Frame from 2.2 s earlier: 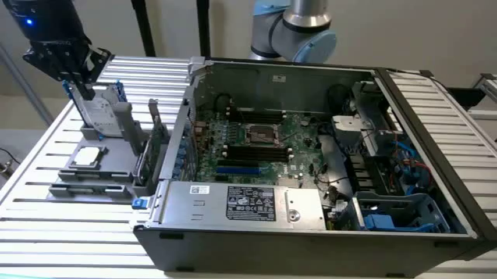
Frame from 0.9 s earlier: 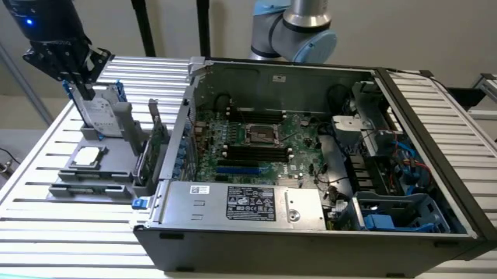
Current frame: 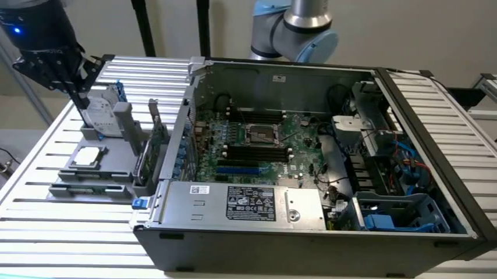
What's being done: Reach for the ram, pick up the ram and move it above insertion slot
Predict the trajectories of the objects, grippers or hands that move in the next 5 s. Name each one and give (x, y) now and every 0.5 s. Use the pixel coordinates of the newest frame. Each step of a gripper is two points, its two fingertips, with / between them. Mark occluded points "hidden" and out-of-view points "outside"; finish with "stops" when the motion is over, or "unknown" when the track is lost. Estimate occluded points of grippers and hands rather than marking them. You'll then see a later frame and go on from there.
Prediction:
gripper: (76, 105)/(76, 105) (73, 114)/(73, 114) (70, 125)/(70, 125) (68, 130)/(68, 130) stops

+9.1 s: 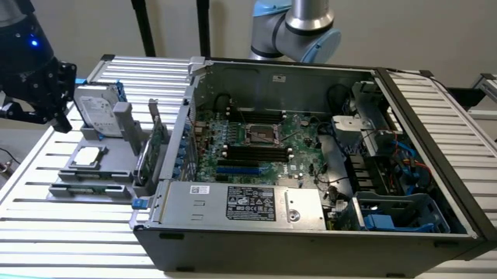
gripper: (63, 133)/(63, 133) (63, 133)/(63, 133) (64, 133)/(64, 134) (66, 129)/(62, 139) (68, 131)/(63, 144) (71, 135)/(66, 148) (73, 139)/(68, 152) (74, 144)/(70, 156) (76, 148)/(72, 161) (78, 153)/(73, 166) (79, 158)/(75, 171)

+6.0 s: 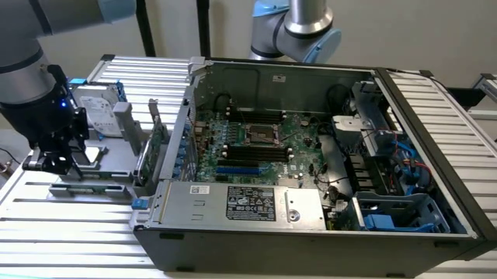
gripper: (82, 166)/(79, 178) (84, 169)/(81, 182) (86, 172)/(82, 185) (88, 175)/(84, 187) (89, 177)/(86, 190) (91, 180)/(88, 192) stops

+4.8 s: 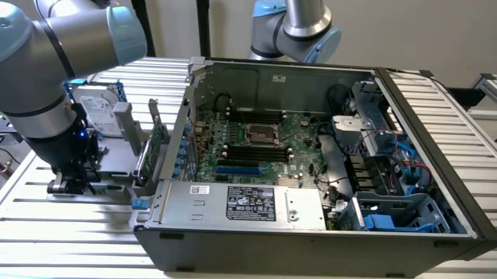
green RAM stick: (89, 190) (89, 190) (89, 190) (89, 190) (89, 190) (89, 189) (89, 188) (88, 186) (86, 183) (84, 179) (82, 175)
gripper: (93, 182)/(90, 195) (93, 183)/(90, 195) (93, 184)/(91, 195) (92, 187)/(91, 192) (92, 188)/(92, 191) (92, 188)/(92, 190) (92, 188)/(92, 190) (91, 187)/(91, 189) (90, 186)/(90, 187) (88, 182)/(87, 184) (84, 176)/(83, 178)

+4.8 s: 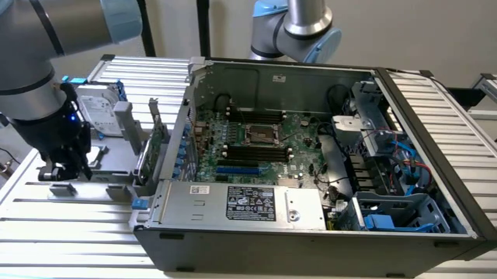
green RAM stick: (83, 177) (81, 170) (78, 164) (75, 157) (77, 147) (82, 137) (91, 129) (99, 120) (110, 112) (125, 109) (141, 108)
gripper: (85, 179)/(85, 180) (81, 172)/(81, 174) (79, 165)/(79, 166) (80, 156)/(80, 158) (84, 147)/(83, 149) (91, 137)/(91, 139) (100, 126)/(99, 128) (111, 116)/(111, 117) (125, 108)/(125, 110) (141, 104)/(141, 106) (157, 103)/(157, 104)

